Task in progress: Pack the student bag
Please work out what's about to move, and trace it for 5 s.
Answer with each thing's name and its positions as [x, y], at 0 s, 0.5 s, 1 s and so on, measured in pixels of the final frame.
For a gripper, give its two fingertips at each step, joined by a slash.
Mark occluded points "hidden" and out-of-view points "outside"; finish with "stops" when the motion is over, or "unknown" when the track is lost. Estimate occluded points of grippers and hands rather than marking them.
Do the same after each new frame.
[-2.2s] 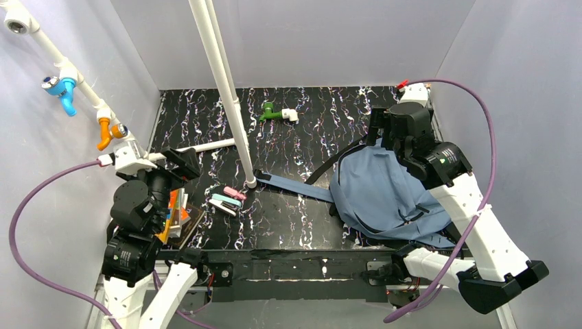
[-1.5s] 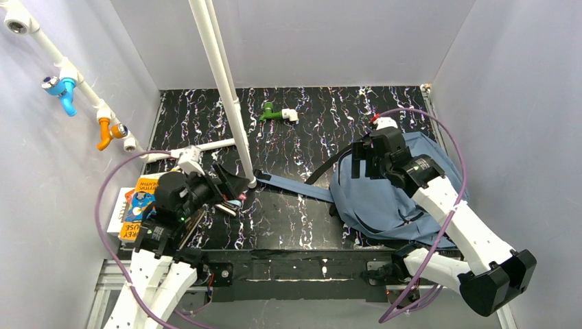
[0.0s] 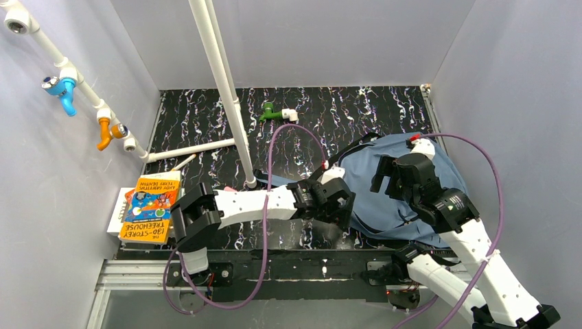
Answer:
blue backpack: [397, 189] [390, 188] [383, 187] [378, 187] [378, 187] [378, 187] [378, 188] [378, 189] [379, 189] [376, 189] [372, 189]
robot's left gripper: [319, 213]/[345, 220] [330, 198]/[356, 201] [341, 193]/[341, 193] [322, 182]/[322, 182] [323, 184]/[323, 184] [322, 187]/[322, 187] [324, 191]/[325, 191] [319, 205]/[339, 205] [326, 209]/[327, 209] [319, 203]/[320, 203] [315, 203]/[326, 204]
robot's right gripper: [374, 179]/[403, 186] [376, 182]/[403, 193] [374, 189]/[401, 200] [363, 206]/[376, 209] [370, 213]/[380, 214] [370, 211]/[370, 211] [337, 201]/[337, 201] [356, 207]/[371, 207] [365, 219]/[383, 218] [360, 226]/[370, 227] [360, 223]/[360, 223]

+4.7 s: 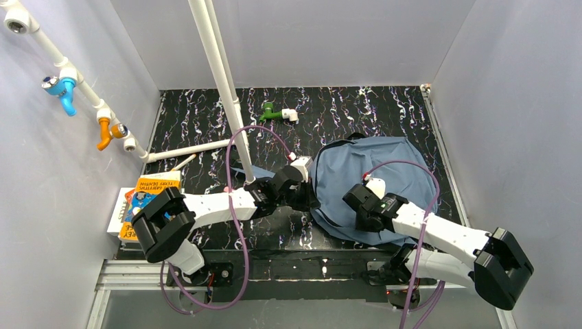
blue backpack: [373, 189] [370, 189] [370, 191] [370, 193] [372, 194] [368, 193] [363, 187] [355, 185] [350, 187] stops
robot's left gripper: [319, 203]/[319, 203] [316, 205]/[322, 206] [317, 206]/[318, 206] [320, 207]/[321, 207] [318, 207]/[319, 207] [315, 210]/[317, 210] [306, 199]/[324, 205] [321, 199]/[342, 208] [343, 205]/[355, 210] [353, 210]/[357, 211] [353, 211]/[353, 211]
robot's right gripper: [360, 226]/[368, 227] [360, 220]/[360, 220] [342, 220]/[342, 220] [344, 207]/[364, 212] [367, 212]/[389, 229] [371, 206]/[388, 219] [371, 196]/[378, 200] [364, 196]/[369, 198] stops

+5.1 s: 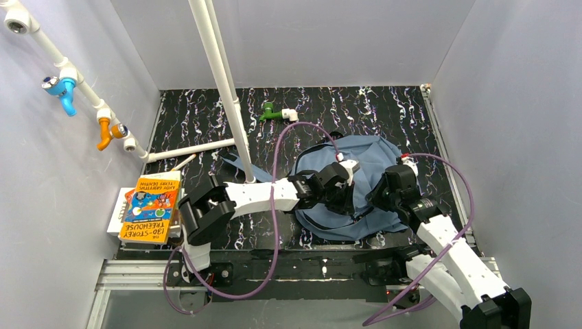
blue backpack: [349, 187] [353, 181] [353, 177] [351, 177] [349, 177] [352, 176] [359, 176] [361, 171] [361, 163] [359, 157] [356, 160]
robot's left gripper: [353, 211]/[353, 211] [358, 202]/[358, 202] [355, 209]/[355, 209] [350, 212]/[350, 212] [342, 211]/[342, 211] [335, 209]/[335, 209] [350, 204]/[350, 204] [354, 201]/[354, 201] [358, 197]/[358, 197] [320, 179]/[320, 179] [328, 180]/[328, 180]
robot's right gripper: [368, 196]/[371, 198] [366, 193]/[386, 202] [356, 209]/[364, 220] [353, 205]/[360, 217] [364, 206]/[369, 212] [386, 192]/[395, 200] [363, 195]/[378, 209] [354, 201]/[361, 218] [357, 203]/[357, 203] [380, 178]/[380, 178] [377, 176]/[395, 185]

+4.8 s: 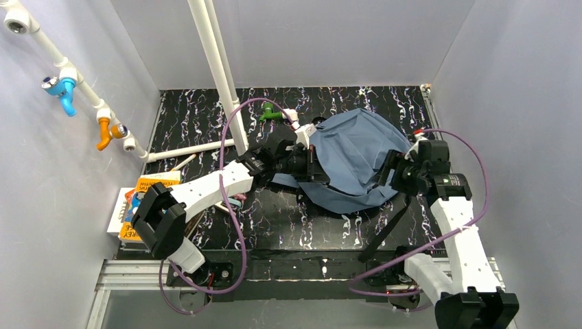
blue backpack: [356, 161] [357, 160] [359, 159] [361, 158] [367, 158] [372, 158] [375, 161] [378, 164] [379, 164] [365, 168] [363, 169]
robot's left gripper: [329, 179]/[329, 179] [335, 177]/[335, 177] [341, 178]/[341, 178] [340, 181]/[340, 181] [339, 180]/[339, 180] [324, 169]/[324, 169] [316, 156]/[316, 156] [313, 152]/[313, 152] [314, 153]/[314, 153] [316, 160]/[316, 160] [318, 161]/[318, 161]
robot's right gripper: [372, 179]/[391, 187] [338, 191]/[352, 202] [338, 187]/[345, 204] [351, 186]/[352, 199] [355, 191]/[356, 191] [371, 185]/[371, 185] [373, 188]/[374, 188] [381, 192]/[381, 192] [364, 195]/[383, 205] [337, 190]/[356, 189] [327, 179]/[338, 177]

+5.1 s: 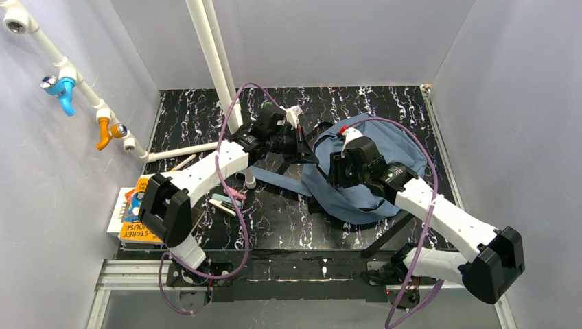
robot's right gripper: [327, 179]/[338, 177] [319, 177]/[334, 173] [325, 176]/[325, 176] [337, 177]/[337, 177] [344, 176]/[346, 175] [331, 195]/[346, 186] [325, 194]/[342, 184] [333, 192]/[350, 183] [335, 193]/[353, 182] [339, 202]/[354, 194] [341, 199]/[356, 192]

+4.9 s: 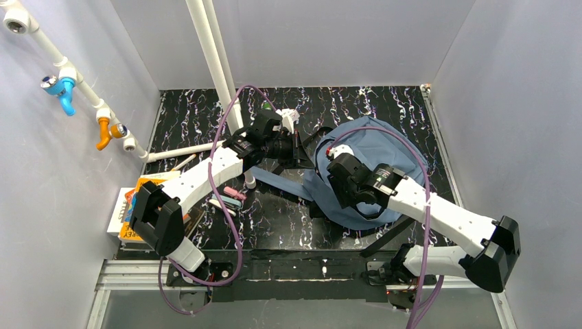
blue backpack: [366, 173] [365, 173] [367, 177] [368, 178] [367, 179] [365, 180] [365, 183] [367, 187] [369, 189] stops
robot's left gripper: [313, 166]/[313, 166] [314, 166]/[314, 166] [313, 154]/[313, 154] [311, 144]/[311, 144] [317, 136]/[317, 136] [319, 154]/[319, 154] [319, 158]/[319, 158] [320, 154]/[320, 154] [332, 138]/[332, 138] [344, 136]/[344, 136] [348, 126]/[348, 126]
robot's right gripper: [343, 200]/[357, 193] [345, 190]/[347, 189] [356, 193]/[356, 193] [361, 193]/[361, 193] [360, 191]/[360, 191] [345, 189]/[361, 186] [325, 175]/[346, 168] [335, 180]/[336, 180] [334, 188]/[334, 188] [340, 188]/[340, 187] [365, 173]/[365, 172]

